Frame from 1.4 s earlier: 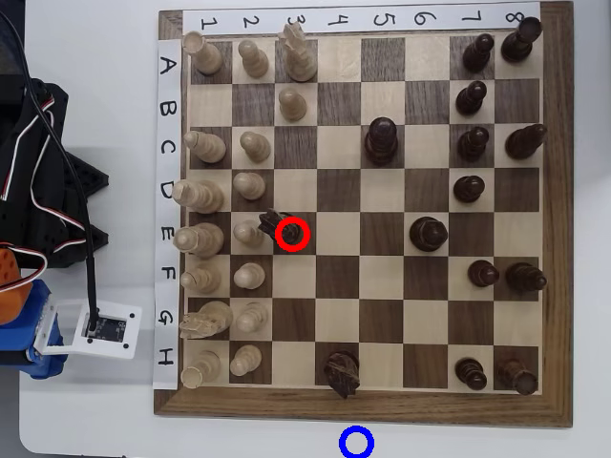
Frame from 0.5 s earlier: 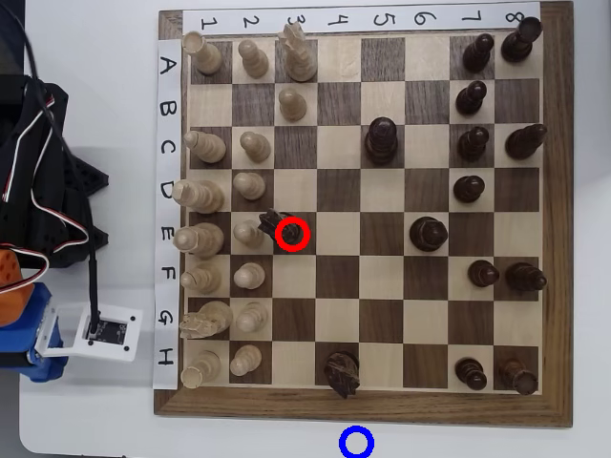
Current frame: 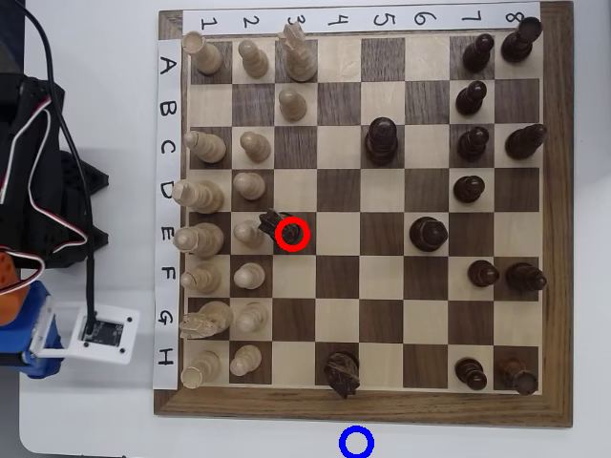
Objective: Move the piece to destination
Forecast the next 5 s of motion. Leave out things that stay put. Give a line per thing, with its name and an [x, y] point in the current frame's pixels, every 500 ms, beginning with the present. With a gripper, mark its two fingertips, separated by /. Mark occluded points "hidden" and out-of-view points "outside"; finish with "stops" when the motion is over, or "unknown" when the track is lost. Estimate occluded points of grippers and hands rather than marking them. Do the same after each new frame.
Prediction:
gripper: [57, 367]/[57, 367] [29, 402]/[29, 402] outside outside [107, 416]/[107, 416] [195, 343]/[195, 343] [237, 274]/[237, 274] [259, 236]/[259, 236] [276, 225]/[272, 242] [296, 228]/[285, 268] [289, 219]/[280, 259]

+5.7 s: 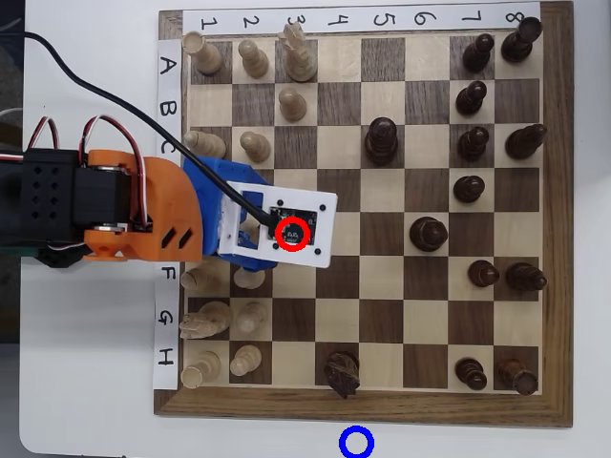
black chess knight: hidden [284, 229] [284, 229] [284, 229] [284, 229] hidden hidden hidden hidden [349, 312] [370, 402]
gripper: [289, 205]/[281, 248] [290, 200]/[283, 243] [290, 192]/[284, 239] [294, 192]/[288, 241] [299, 195]/[293, 237] [298, 200]/[295, 222] [298, 201]/[295, 220] [302, 200]/[299, 220] [327, 216]/[322, 239] [365, 289]/[356, 312] [395, 393]/[381, 413]

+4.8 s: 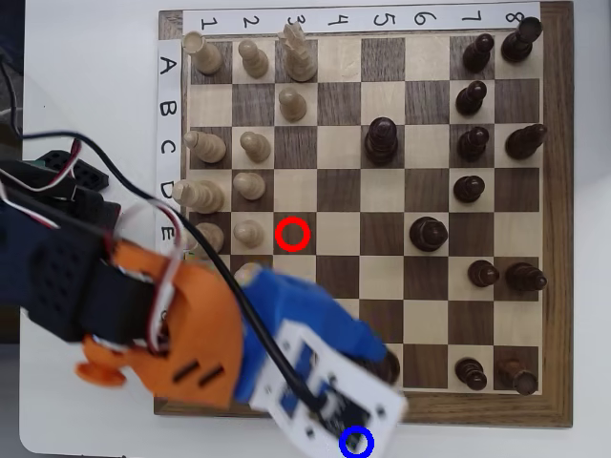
black chess knight: [373, 370] [368, 433] hidden [359, 456] [350, 448] [350, 445] stops
gripper: [391, 354]/[379, 376] [392, 439]/[378, 456] outside outside [374, 442]/outside [378, 447]/outside [375, 436]/[364, 452] [371, 434]/[360, 449] [374, 434]/[359, 453] [380, 444]/outside [380, 448]/outside

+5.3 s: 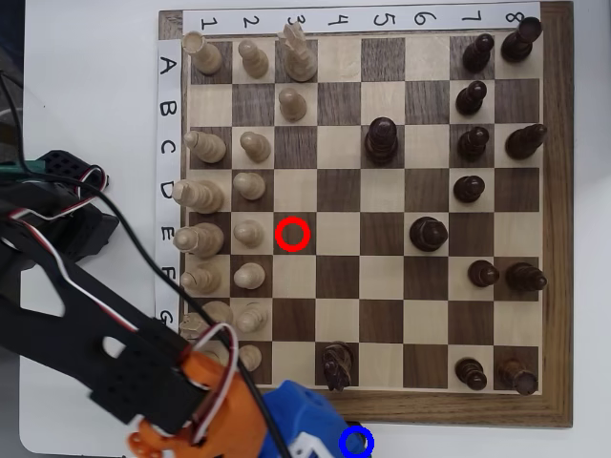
gripper: outside outside outside outside outside [20, 429]/[18, 432] [38, 404]/[38, 404] [45, 391]/[45, 391] [46, 390]/[46, 390] [52, 377]/[52, 377] [54, 370]/[54, 370]

